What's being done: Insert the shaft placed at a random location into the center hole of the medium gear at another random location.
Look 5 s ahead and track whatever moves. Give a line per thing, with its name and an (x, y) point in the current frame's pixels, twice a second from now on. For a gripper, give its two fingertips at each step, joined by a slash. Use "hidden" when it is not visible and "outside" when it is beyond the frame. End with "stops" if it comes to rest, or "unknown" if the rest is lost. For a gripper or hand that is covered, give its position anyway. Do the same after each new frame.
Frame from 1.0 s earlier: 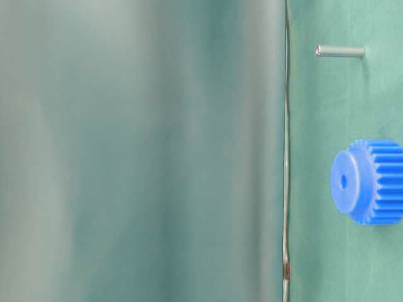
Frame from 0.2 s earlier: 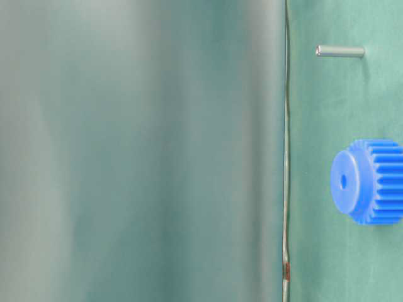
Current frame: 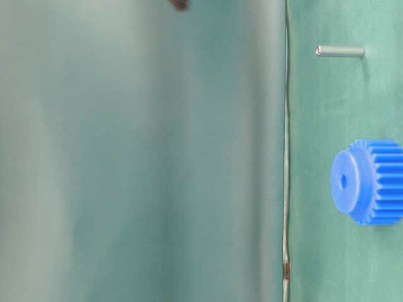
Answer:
silver metal shaft: (340, 52) (340, 52) (340, 52) (316, 56) (292, 60) (268, 64) (264, 68) (266, 145) (271, 175) (306, 184) (312, 186)
black robot gripper: (184, 9)/(179, 6) (286, 46)/(272, 44) (336, 60)/(317, 55) (307, 64)/(294, 58) (279, 67)/(271, 62) (251, 70)/(248, 66) (247, 75)/(245, 70) (248, 152)/(246, 146) (251, 183)/(249, 176) (287, 193)/(283, 186) (293, 196)/(289, 189)

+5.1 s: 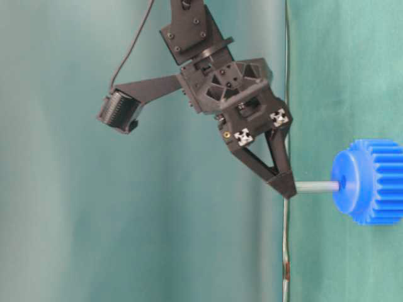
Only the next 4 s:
silver metal shaft: (312, 187) (320, 191) (311, 192) (301, 187) (315, 189) (308, 184) hidden hidden hidden
black robot gripper: (292, 196)/(288, 189) (299, 202)/(295, 195) (290, 201)/(286, 194) (279, 195)/(276, 188) (294, 202)/(291, 195) (288, 196)/(284, 189) (295, 194)/(292, 187) (318, 195)/(314, 188) (340, 197)/(336, 190)

